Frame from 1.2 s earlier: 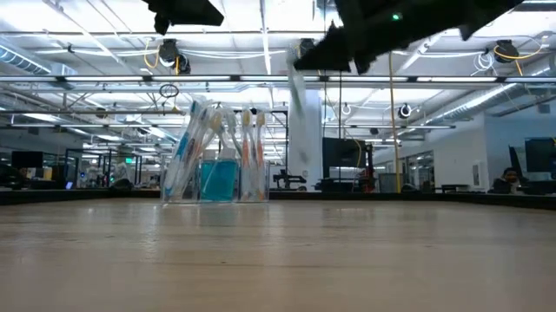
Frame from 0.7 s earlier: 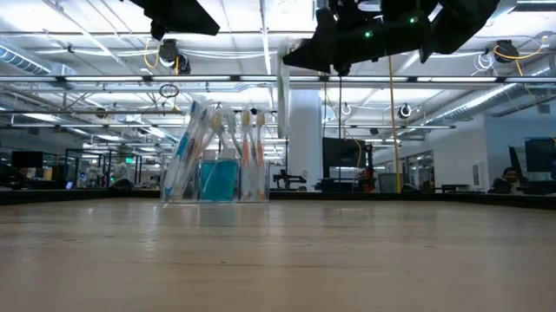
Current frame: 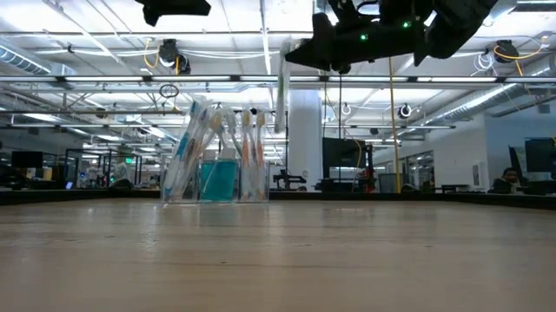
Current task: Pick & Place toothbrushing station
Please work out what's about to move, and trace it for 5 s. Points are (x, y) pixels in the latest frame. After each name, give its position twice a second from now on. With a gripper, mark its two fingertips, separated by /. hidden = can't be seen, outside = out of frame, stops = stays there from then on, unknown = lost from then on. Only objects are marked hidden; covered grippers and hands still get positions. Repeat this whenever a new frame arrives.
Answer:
green toothbrush in clear wrapper: (281, 87) (265, 112) (255, 131) (255, 141) (255, 150) stops
robot's left gripper: (211, 15)/(212, 12) (203, 7)/(204, 4) (200, 17)/(201, 15) (193, 27)/(194, 25) (182, 19)/(183, 16) (144, 5)/(144, 2) (137, 25)/(136, 23) (123, 46)/(122, 45) (132, 57)/(130, 57) (134, 63)/(132, 62) (137, 72)/(135, 71)
robot's right gripper: (289, 62)/(289, 62) (264, 81)/(264, 81) (263, 115)/(263, 115) (260, 126)/(261, 126) (291, 114)/(295, 107) (364, 63)/(362, 66) (439, 6)/(431, 14) outside (469, 8)/(457, 18) (468, 64)/(455, 72) (465, 63)/(453, 70)

